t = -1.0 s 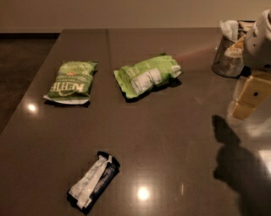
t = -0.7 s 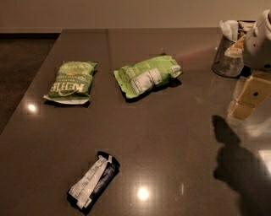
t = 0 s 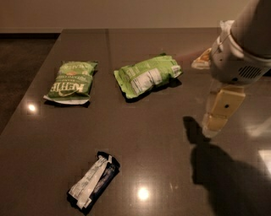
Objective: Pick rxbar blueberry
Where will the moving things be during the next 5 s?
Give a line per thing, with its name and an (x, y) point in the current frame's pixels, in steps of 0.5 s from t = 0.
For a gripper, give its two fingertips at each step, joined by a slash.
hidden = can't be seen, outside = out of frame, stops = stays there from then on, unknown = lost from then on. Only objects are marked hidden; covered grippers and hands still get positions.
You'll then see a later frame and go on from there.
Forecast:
dark blue snack bar: (94, 182) (94, 182) (94, 182) (94, 182) (94, 182) (94, 182) (94, 182) (94, 182) (94, 182) (91, 180) (89, 178)
robot gripper: (192, 66)/(208, 135) (166, 79)/(191, 149) (147, 90)/(178, 162) (138, 95)/(172, 166) (130, 100)/(166, 170) (108, 115)/(147, 184) (90, 130)/(132, 197) (82, 141)/(123, 203) (80, 151)/(114, 202) (82, 156)/(107, 193) (84, 162)/(100, 184)

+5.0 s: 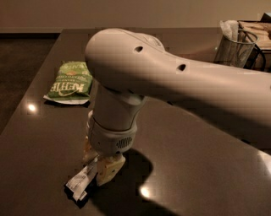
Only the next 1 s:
dark blue snack bar: (89, 178) (101, 151) (112, 125)
robot gripper: (84, 162)/(100, 184) (97, 137)/(110, 160) (110, 112)/(121, 135)

